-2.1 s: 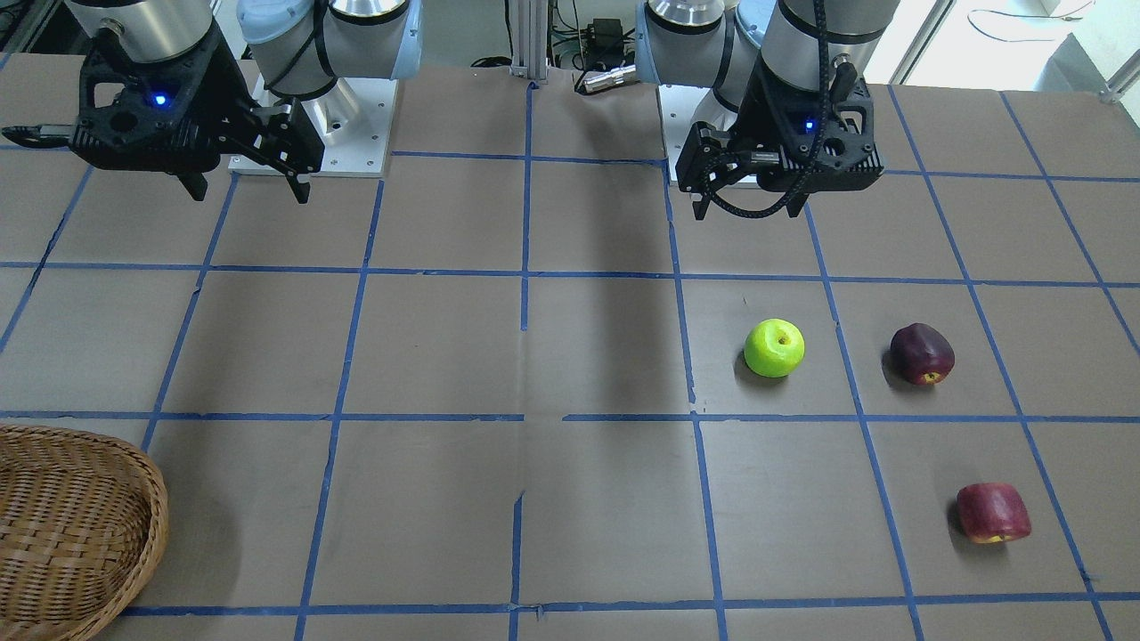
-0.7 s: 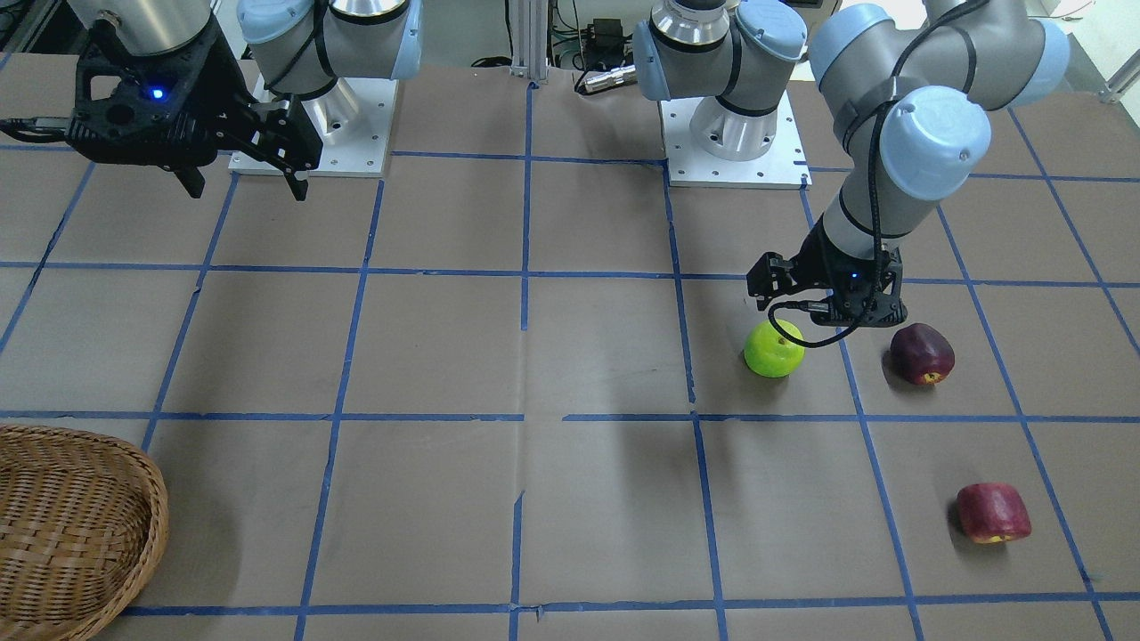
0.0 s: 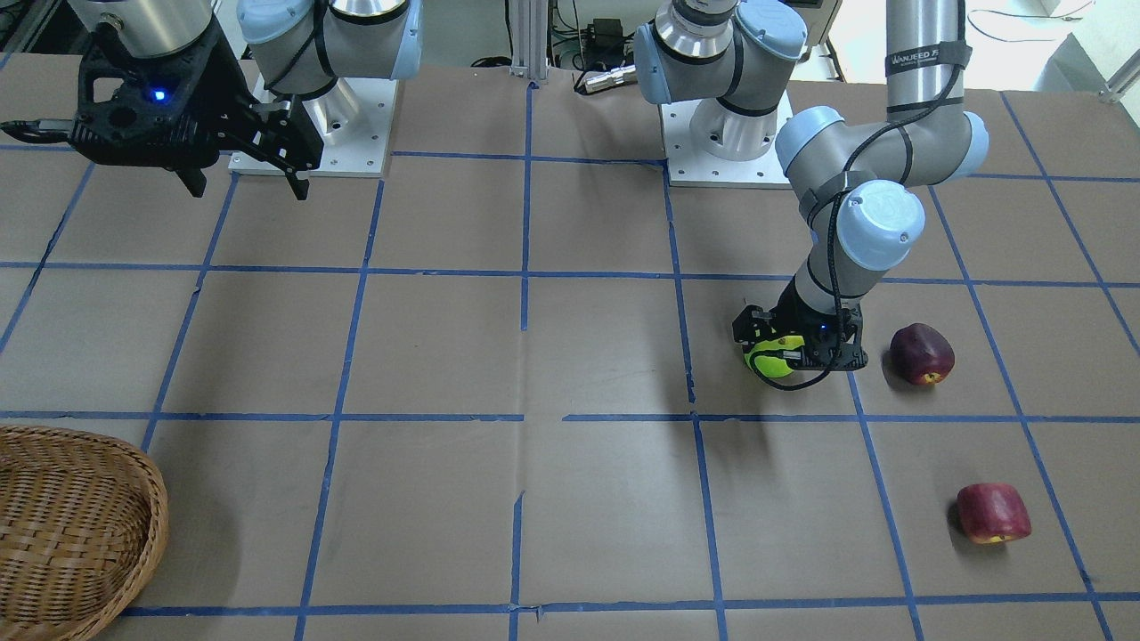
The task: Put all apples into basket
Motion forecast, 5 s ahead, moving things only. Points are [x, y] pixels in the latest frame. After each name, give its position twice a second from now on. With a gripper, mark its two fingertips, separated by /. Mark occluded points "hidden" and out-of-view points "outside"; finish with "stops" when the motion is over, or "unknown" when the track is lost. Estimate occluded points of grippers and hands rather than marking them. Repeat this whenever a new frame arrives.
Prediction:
green apple: [773, 347] [773, 347] [700, 365] [616, 387] [531, 408] [531, 408] [531, 408] [531, 408] [531, 408] [531, 408] [480, 410]
robot's left gripper: [805, 348]/[746, 347] [798, 358]/[745, 357] [763, 375]/[714, 381] [625, 389]/[572, 399] [563, 403]/[507, 417] [599, 408]/[538, 427] [734, 394]/[667, 407] [868, 375]/[796, 385] [950, 366]/[880, 363] [980, 350]/[919, 352] [954, 361]/[897, 362]
robot's right gripper: [304, 199]/[211, 196] [304, 198]/[211, 196] [304, 198]/[211, 196] [304, 199]/[210, 197] [297, 213]/[205, 211] [315, 256]/[229, 254] [399, 319]/[317, 316] [504, 368]/[433, 354] [565, 386]/[499, 377] [565, 397]/[502, 388] [558, 406]/[501, 397]

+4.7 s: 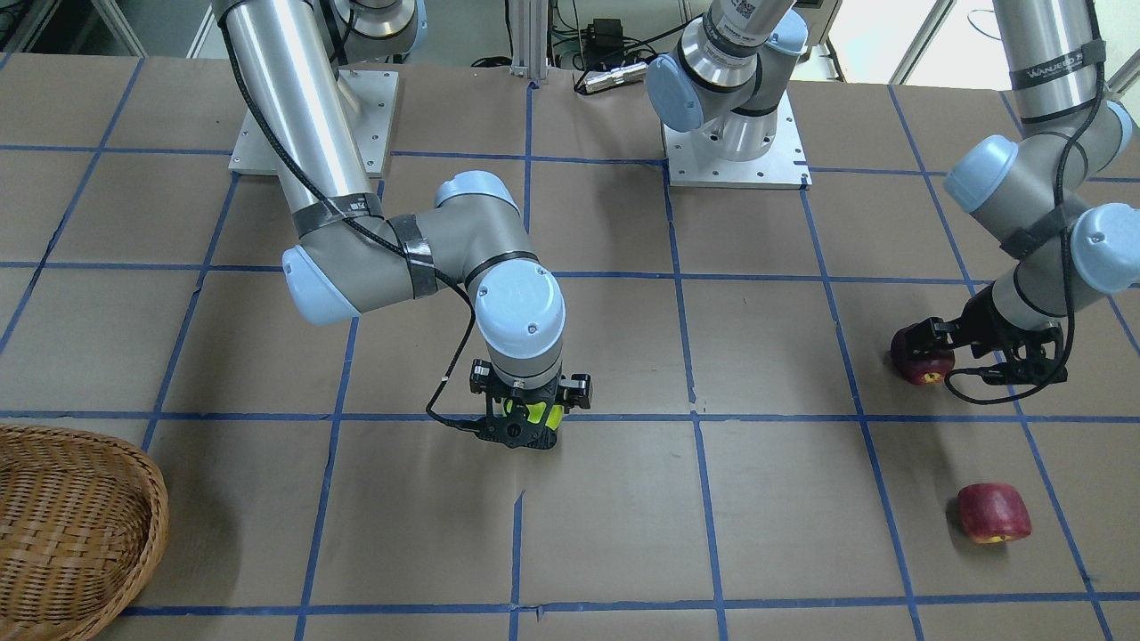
green apple: [531, 408] [442, 412] [379, 415] hidden hidden hidden hidden hidden hidden hidden hidden
dark purple apple: [921, 354] [921, 354] [891, 358] [786, 370] [680, 383] [581, 390] [538, 394] stops
robot's left gripper: [969, 353]/[910, 355] [946, 364]/[891, 364] [933, 364]/[890, 364] [890, 376]/[844, 383] [714, 385]/[667, 405] [576, 393]/[530, 410] [577, 388]/[518, 410] [708, 386]/[643, 405] [925, 425]/[852, 430] [1033, 495]/[956, 480] [1035, 523]/[963, 505]
robot's right gripper: [565, 403]/[503, 393] [541, 403]/[486, 392] [330, 421]/[265, 403] [73, 457]/outside outside outside [36, 467]/outside [272, 409]/[189, 419] [475, 361]/[403, 382] [556, 355]/[494, 377] [571, 364]/[512, 385]

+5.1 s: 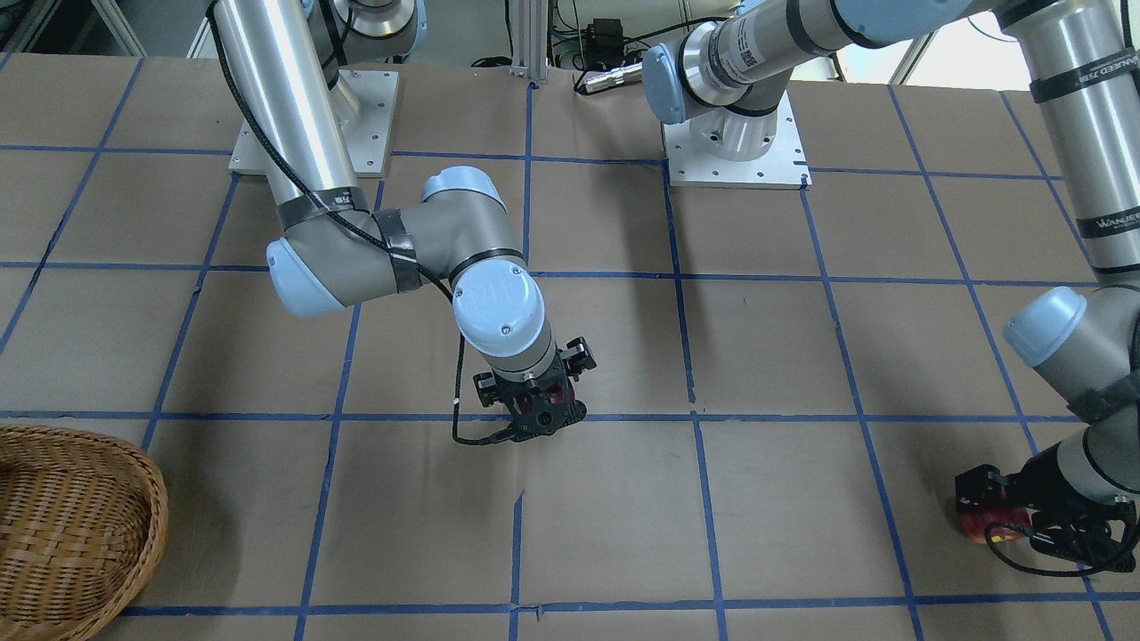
dark purple apple: [538, 394] [391, 406] [244, 418] [118, 429] hidden hidden [5, 506] stops
red apple: [992, 513] [940, 485] [889, 458] [817, 430] [626, 398] [517, 382] stops
robot's left gripper: [1031, 523]/[961, 505] [1019, 524]/[956, 508] [989, 488]/[932, 476] [830, 425]/[775, 426] [626, 385]/[574, 395] [547, 380]/[494, 391] [577, 354]/[508, 363] [679, 254]/[598, 258] [781, 206]/[697, 203] [801, 234]/[715, 231] [828, 228]/[743, 228]
robot's right gripper: [573, 373]/[514, 394] [569, 395]/[517, 409] [434, 398]/[370, 401] [134, 448]/[56, 445] [22, 508]/outside [14, 517]/outside [58, 485]/outside [268, 427]/[182, 438] [454, 386]/[381, 403] [541, 363]/[477, 381] [551, 363]/[492, 380]

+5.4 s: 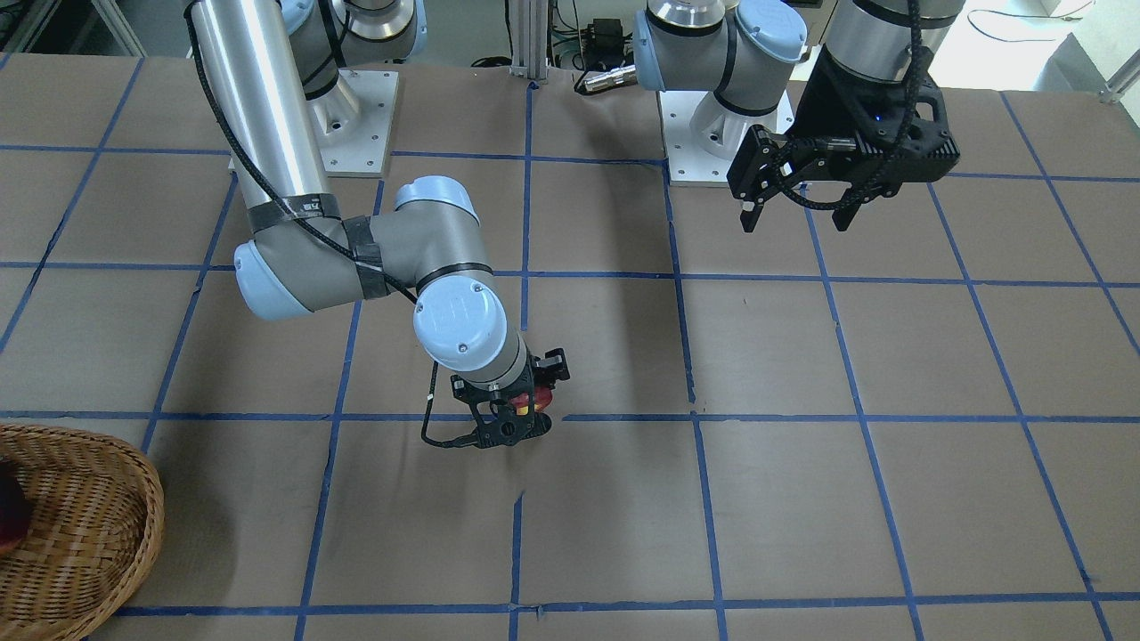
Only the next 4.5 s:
red apple: [517, 386] [329, 415] [141, 443] [60, 497] [25, 537] [24, 566] [23, 588] stops
robot's right gripper: [551, 379]/[497, 392] [460, 399]/[402, 403] [197, 444]/[131, 436] [88, 505]/[17, 498] [90, 521]/[7, 512] [86, 488]/outside [178, 342]/[79, 337] [340, 234]/[253, 236] [318, 219]/[233, 217] [307, 210]/[221, 206]

